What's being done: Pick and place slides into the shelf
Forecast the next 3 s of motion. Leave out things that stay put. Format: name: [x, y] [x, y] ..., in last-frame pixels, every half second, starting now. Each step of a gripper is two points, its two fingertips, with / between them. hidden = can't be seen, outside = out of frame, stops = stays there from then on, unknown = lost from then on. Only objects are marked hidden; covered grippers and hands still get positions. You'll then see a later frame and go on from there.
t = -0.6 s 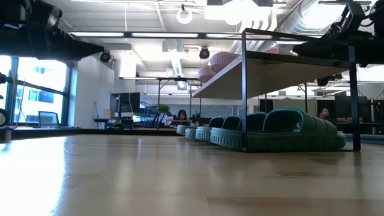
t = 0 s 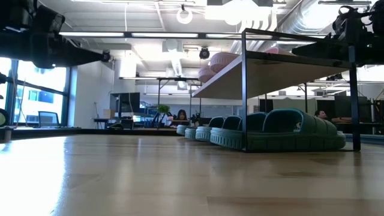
robot's right gripper: [291, 53]/[291, 53] [290, 61]/[290, 61] stops

